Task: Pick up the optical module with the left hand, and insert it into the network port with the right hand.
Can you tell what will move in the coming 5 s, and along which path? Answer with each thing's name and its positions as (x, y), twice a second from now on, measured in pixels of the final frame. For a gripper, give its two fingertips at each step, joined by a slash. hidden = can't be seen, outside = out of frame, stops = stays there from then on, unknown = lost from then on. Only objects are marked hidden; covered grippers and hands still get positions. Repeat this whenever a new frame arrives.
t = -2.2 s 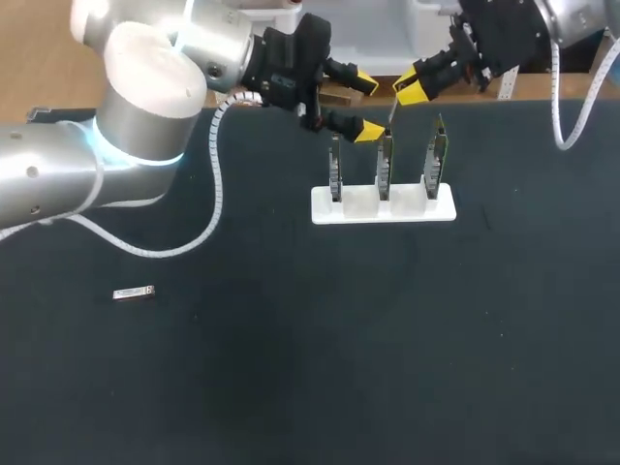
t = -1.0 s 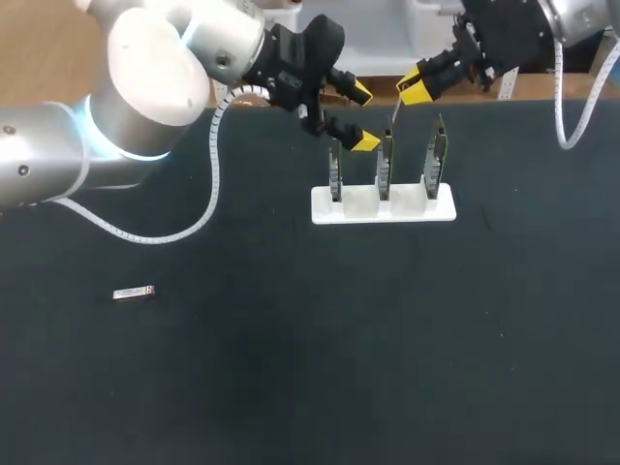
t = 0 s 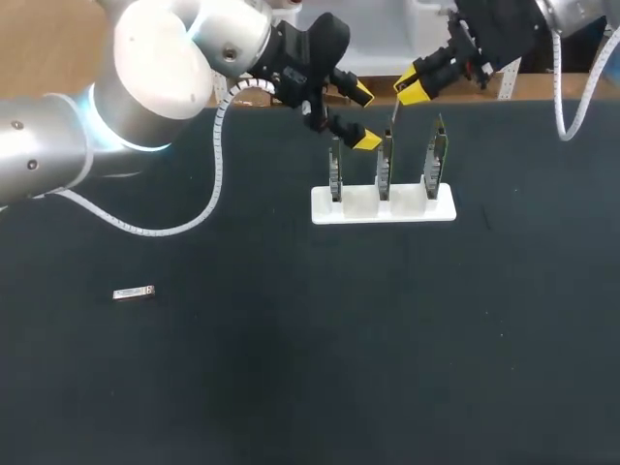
silver optical module: (396, 107) (391, 110) (389, 115) stops
robot's right gripper: (400, 97)/(398, 91) (393, 101)/(392, 95) (391, 108)/(390, 102) stops

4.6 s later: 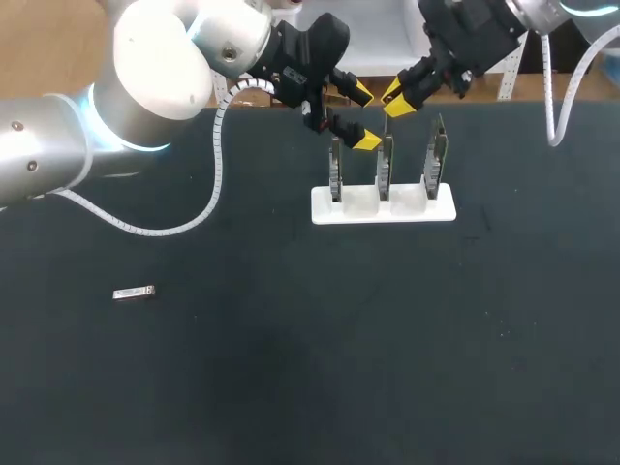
robot's right gripper: (388, 109)/(386, 103) (388, 108)/(387, 102) (389, 110)/(387, 104) (389, 110)/(388, 103) (389, 108)/(387, 102) (388, 110)/(386, 104) (388, 115)/(387, 109) (387, 117)/(385, 108) (401, 118)/(394, 83) (419, 116)/(413, 93) (408, 98)/(408, 97)

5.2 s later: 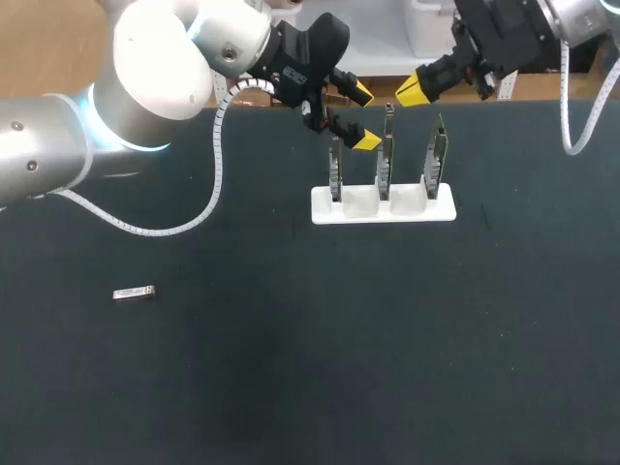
silver optical module: (388, 119) (388, 119) (388, 119) (388, 119) (388, 123) (388, 130) (388, 135) stops
robot's right gripper: (401, 98)/(401, 98) (390, 99)/(390, 99) (389, 98)/(389, 97) (386, 96)/(386, 95) (383, 99)/(383, 99) (382, 108)/(382, 107) (383, 117)/(383, 117) (383, 120)/(383, 120) (383, 123)/(383, 122) (380, 119)/(380, 119) (417, 97)/(417, 97)

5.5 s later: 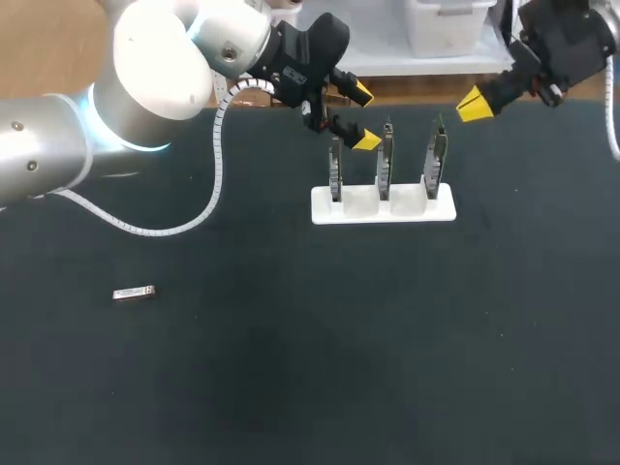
robot's left gripper: (368, 102)/(375, 141) (368, 102)/(375, 141) (368, 102)/(375, 141) (368, 102)/(375, 141) (368, 102)/(375, 141) (339, 71)/(348, 113) (258, 82)/(256, 135) (161, 140)/(162, 193) (192, 132)/(188, 190) (152, 181)/(152, 238) (127, 243)/(126, 302)
robot's right gripper: (460, 114)/(460, 113) (474, 119)/(474, 119) (472, 118)/(472, 118) (472, 122)/(467, 114) (480, 134)/(459, 104) stops

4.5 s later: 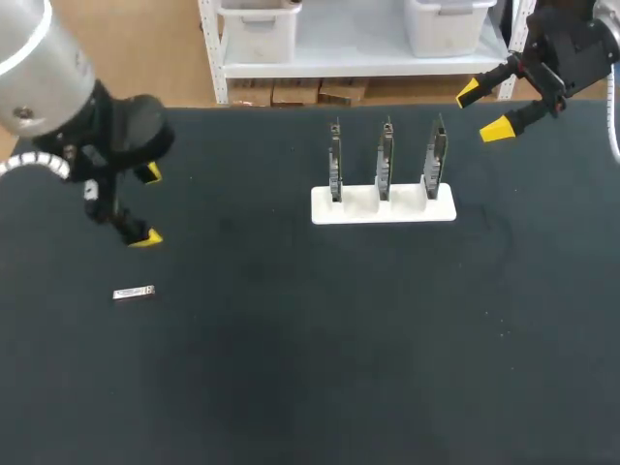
robot's left gripper: (152, 181)/(152, 238) (127, 243)/(126, 302) (138, 259)/(137, 314) (127, 265)/(126, 319) (125, 269)/(128, 320) (130, 274)/(134, 324) (114, 275)/(122, 325) (114, 278)/(121, 327) (119, 277)/(127, 326) stops

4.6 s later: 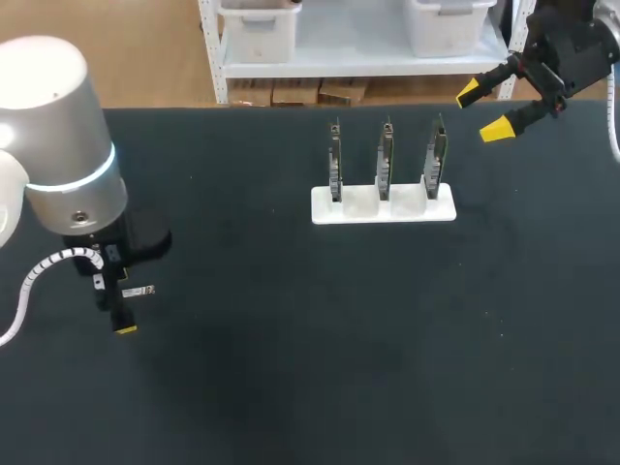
silver optical module: (134, 293) (134, 293) (134, 293) (134, 293) (139, 294) (167, 239) (188, 189) (193, 167) (236, 129) (278, 98) (309, 76)
robot's left gripper: (120, 280)/(128, 327) (120, 280)/(127, 327) (119, 282)/(127, 328) (120, 287)/(125, 323) (121, 302)/(122, 309) (146, 260)/(148, 266) (190, 182)/(190, 188) (184, 180)/(183, 186) (235, 132)/(236, 139) (270, 109)/(271, 115) (295, 88)/(296, 95)

